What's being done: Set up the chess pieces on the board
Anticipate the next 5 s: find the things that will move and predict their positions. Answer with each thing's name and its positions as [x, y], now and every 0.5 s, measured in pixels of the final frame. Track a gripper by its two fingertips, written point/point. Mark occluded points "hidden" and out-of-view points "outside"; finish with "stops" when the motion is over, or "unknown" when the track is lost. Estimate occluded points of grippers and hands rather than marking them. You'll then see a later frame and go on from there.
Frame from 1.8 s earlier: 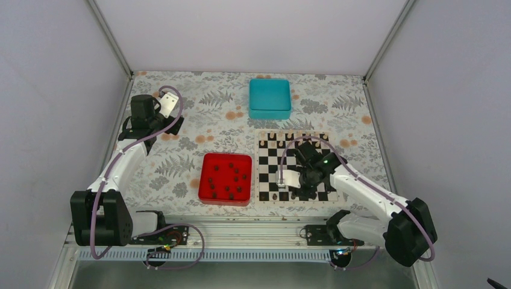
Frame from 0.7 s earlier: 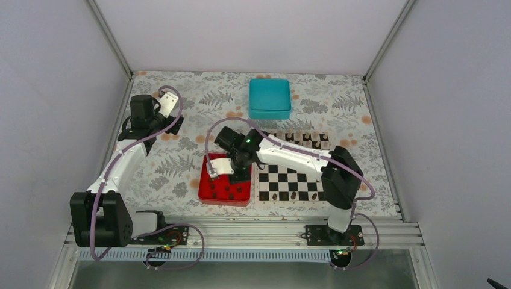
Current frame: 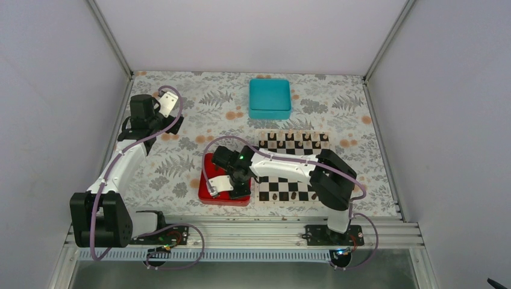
dark chess piece: [231, 196] [231, 195] [232, 195] hidden hidden [298, 180] [302, 190] [304, 195] stops
robot's right gripper: [233, 199]/[231, 191] [231, 196]/[230, 193] [237, 178]/[236, 175] [281, 169]/[282, 167] [292, 169]/[292, 166] [298, 179]/[299, 177] [305, 189]/[306, 187] [306, 193]/[306, 191] stops

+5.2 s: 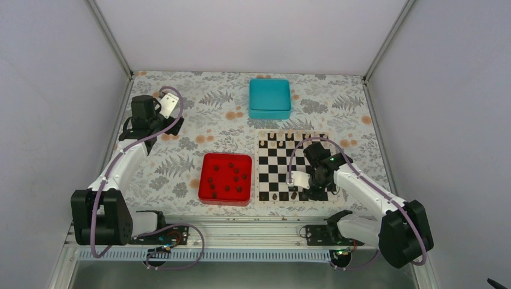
dark chess piece: [239, 189] [239, 189] [239, 189] [239, 189] [239, 189] hidden hidden hidden hidden [323, 193] [323, 195]
robot's right gripper: [305, 196]/[305, 191] [301, 178]/[303, 165] [254, 163]/[254, 146] [239, 184]/[238, 173] [240, 192]/[239, 185] [238, 192]/[238, 188] [241, 181]/[241, 179] [306, 163]/[306, 161] [328, 182]/[329, 181] [323, 189]/[324, 187] [323, 195]/[324, 194]

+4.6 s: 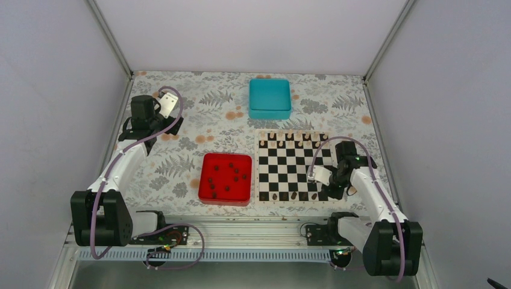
robot's right gripper: [323, 191]/[324, 189] [323, 196]/[324, 195] [323, 195]/[324, 194] [324, 197]/[326, 190] [320, 158]/[324, 145] [250, 163]/[249, 150] [222, 182]/[220, 171] [225, 184]/[224, 177] [229, 190]/[228, 184] [229, 191]/[227, 186] [229, 184]/[229, 182]

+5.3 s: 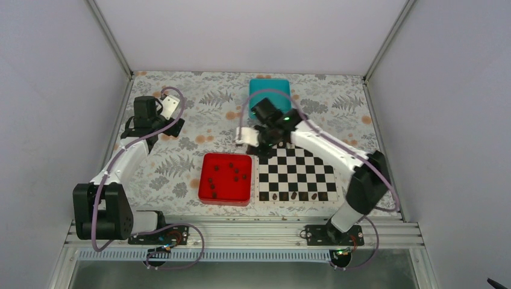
robot's left gripper: [159, 107]/[182, 120] [160, 105]/[182, 118] [161, 105]/[183, 118] [161, 105]/[183, 118] [161, 105]/[183, 118] [161, 105]/[183, 118] [161, 105]/[183, 118] [161, 105]/[183, 118] [165, 99]/[186, 114] [219, 118]/[225, 142] [229, 147]/[229, 162]
robot's right gripper: [250, 153]/[250, 151] [316, 163]/[317, 162] [327, 181]/[328, 179] [331, 183]/[332, 181] [332, 185]/[333, 184] [332, 186]/[333, 184] [332, 187]/[333, 186] [331, 189]/[336, 182] [335, 163]/[352, 146] [358, 133]/[385, 131] [363, 132]/[391, 132]

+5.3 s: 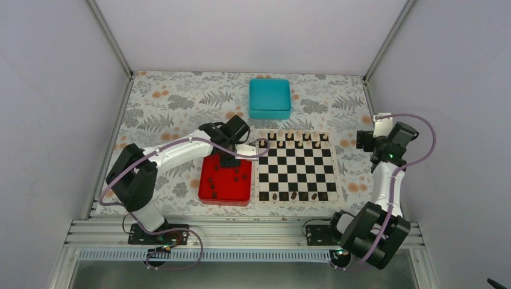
robot's left gripper: [237, 154]/[237, 165] [249, 160]/[248, 170] [248, 164]/[247, 175] [246, 168]/[245, 178] [245, 172]/[244, 177] [245, 175]/[245, 177] [244, 176]/[244, 177] [253, 162]/[253, 164] [265, 177]/[265, 179] [266, 181]/[266, 182] [266, 183]/[266, 185]
robot's right gripper: [360, 132]/[388, 131] [357, 133]/[384, 132] [355, 134]/[382, 132] [355, 135]/[381, 132] [354, 135]/[380, 132] [354, 135]/[380, 132] stops

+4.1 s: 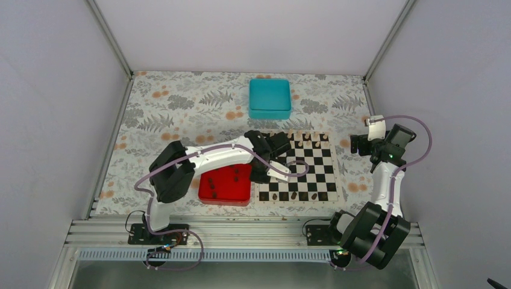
robot's left gripper: [265, 178]/[264, 180] [266, 182]/[266, 183] [267, 184]/[266, 185] [266, 185]/[265, 187] [266, 183]/[264, 190] [259, 168]/[257, 178] [232, 167]/[232, 176] [236, 173]/[236, 181] [237, 176]/[237, 183] [241, 178]/[241, 180] [265, 172]/[264, 174]

